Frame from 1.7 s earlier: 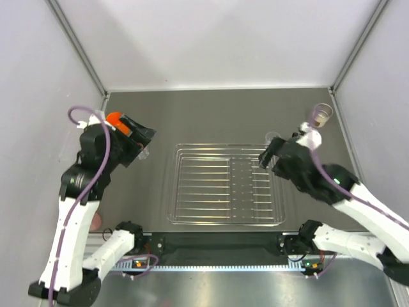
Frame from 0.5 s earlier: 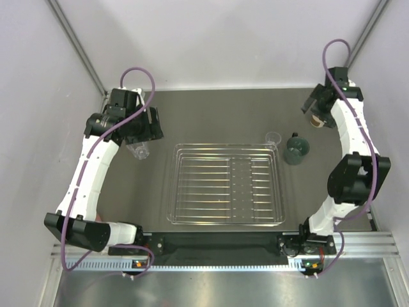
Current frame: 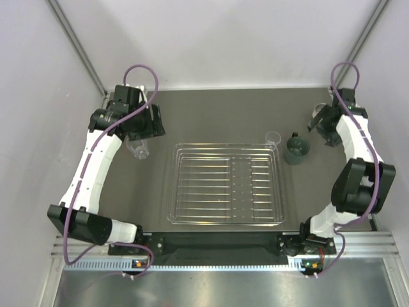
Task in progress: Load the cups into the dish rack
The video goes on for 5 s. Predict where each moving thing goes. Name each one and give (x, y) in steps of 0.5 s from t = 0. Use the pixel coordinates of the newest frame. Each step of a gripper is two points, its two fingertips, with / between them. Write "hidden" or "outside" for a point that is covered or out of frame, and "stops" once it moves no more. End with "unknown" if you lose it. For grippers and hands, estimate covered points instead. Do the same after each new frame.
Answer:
dark green mug: (296, 150) (295, 150) (295, 149) (297, 145) (301, 115) (269, 101) (236, 92) stops
robot's left gripper: (147, 137)/(164, 133) (154, 133)/(169, 130) (156, 133)/(170, 130) (158, 135)/(170, 132) (160, 136)/(172, 132) (177, 121)/(191, 114) (204, 95)/(208, 95) (218, 97)/(220, 100) (220, 97)/(222, 99) stops
robot's right gripper: (311, 132)/(325, 143) (300, 145)/(309, 152) (300, 146)/(305, 150) (301, 151)/(303, 153) (311, 125)/(312, 126) (263, 101)/(263, 101) (235, 100)/(235, 101) (229, 103)/(229, 103) stops

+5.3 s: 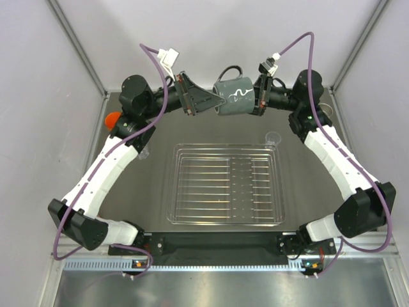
dark green mug: (235, 95) (237, 92) (242, 86) (231, 90) (229, 89) (230, 96) (218, 115) (211, 140) (210, 167) (217, 173) (217, 174)
robot's left gripper: (221, 98)/(226, 99) (213, 98)/(222, 98) (211, 97)/(215, 97) (215, 94)/(219, 93) (217, 94)/(220, 92) (216, 96)/(220, 93) (200, 108)/(211, 102) (201, 146)/(219, 146) (194, 157)/(214, 161) (206, 163)/(226, 170) (205, 165)/(225, 172)
robot's right gripper: (229, 103)/(228, 103) (237, 98)/(237, 99) (238, 96)/(238, 97) (228, 99)/(228, 99) (226, 98)/(226, 99) (225, 95)/(226, 102) (243, 105)/(245, 115) (246, 112)/(250, 122) (248, 114)/(252, 124) (249, 118)/(253, 128) (249, 122)/(254, 131)

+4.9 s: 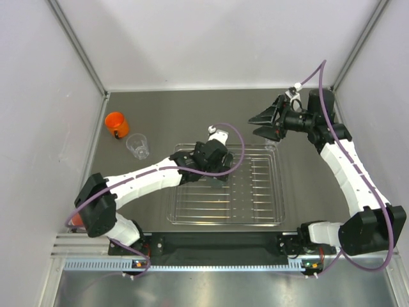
robot's left gripper: (205, 165)/(225, 172) (207, 165)/(227, 172) (206, 166)/(226, 174) (206, 168)/(226, 175) (205, 168)/(225, 176) (205, 168)/(225, 176) (205, 169)/(225, 177) (205, 164)/(226, 171) (188, 148)/(211, 152) (144, 136)/(165, 130) (135, 136)/(151, 131)
robot's right gripper: (249, 121)/(253, 131) (249, 122)/(254, 132) (248, 124)/(253, 133) (239, 145)/(241, 147) (223, 156)/(224, 156) (217, 168)/(218, 169) (219, 174)/(219, 174) (219, 175)/(219, 175) (217, 170)/(219, 171) (216, 149)/(222, 151) (229, 139)/(239, 141)

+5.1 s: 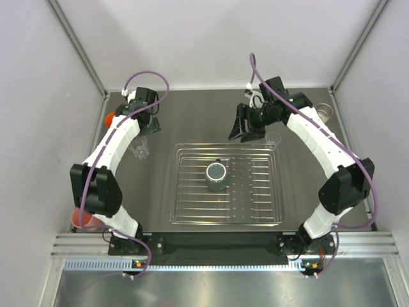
clear faceted glass: (138, 146) (137, 147) (137, 144) (159, 118) (184, 106) (198, 110) (200, 118) (201, 135) (207, 184) (212, 204) (216, 204)
robot's left gripper: (135, 137)/(151, 132) (138, 142)/(148, 139) (144, 141)/(144, 141) (150, 106)/(150, 106) (181, 98)/(181, 98) (187, 105)/(187, 105) (188, 111)/(188, 111) (183, 137)/(187, 129) (133, 164)/(149, 152) (129, 173)/(147, 161) (128, 170)/(149, 161)
robot's right gripper: (230, 139)/(241, 141) (238, 136)/(249, 138) (238, 134)/(249, 136) (226, 127)/(242, 129) (207, 121)/(218, 121) (203, 119)/(211, 121) (203, 119)/(208, 120) (207, 134)/(214, 134) (209, 185)/(221, 178) (210, 210)/(223, 200) (211, 210)/(225, 200)

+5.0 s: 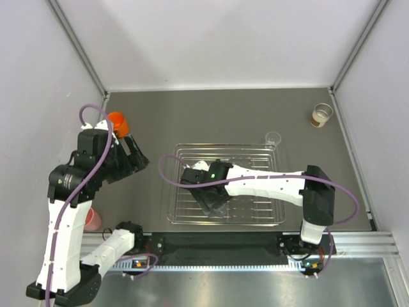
orange mug: (117, 125) (117, 125) (117, 125) hidden (117, 125) (117, 125) (118, 125) (123, 121) (148, 101) (200, 90) (235, 103)
robot's left gripper: (128, 170)/(148, 161) (121, 168)/(140, 155) (122, 162)/(139, 150) (116, 131)/(133, 122) (112, 119)/(129, 110) (117, 115)/(129, 109) (121, 121)/(127, 118) (125, 120)/(126, 120) (153, 79)/(153, 78) (203, 80)/(203, 78) (236, 92)/(236, 91)
robot's right gripper: (212, 209)/(225, 200) (212, 212)/(231, 195) (221, 183)/(243, 168) (242, 178)/(263, 166) (250, 167)/(272, 157) (255, 152)/(278, 145) (259, 150)/(282, 143) (260, 148)/(283, 141) (259, 145)/(282, 140) (248, 146)/(265, 143) (249, 153)/(261, 148)

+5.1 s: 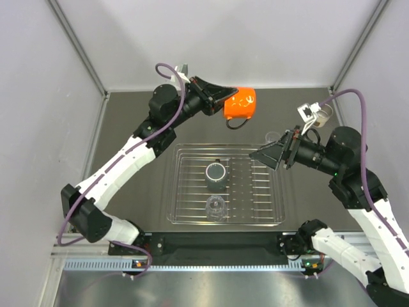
orange mug: (240, 105) (243, 113) (242, 119) (243, 117) (231, 122) (200, 132) (184, 147) hidden hidden hidden hidden
robot's left gripper: (237, 91)/(237, 90) (235, 104)/(235, 102) (237, 105)/(237, 104) (238, 104)/(238, 103) (212, 135)/(209, 117) (158, 155)/(160, 136) (134, 168)/(147, 155) (120, 173)/(136, 163) (114, 176)/(129, 168) (111, 179)/(126, 170) (109, 181)/(125, 170)
robot's right gripper: (249, 152)/(260, 147) (242, 143)/(249, 142) (239, 136)/(243, 137) (237, 134)/(238, 134) (232, 136)/(232, 137) (195, 149)/(197, 149) (188, 163)/(190, 163) (189, 172)/(191, 172) (187, 176)/(189, 176) (195, 178)/(197, 178) (183, 178)/(197, 178)

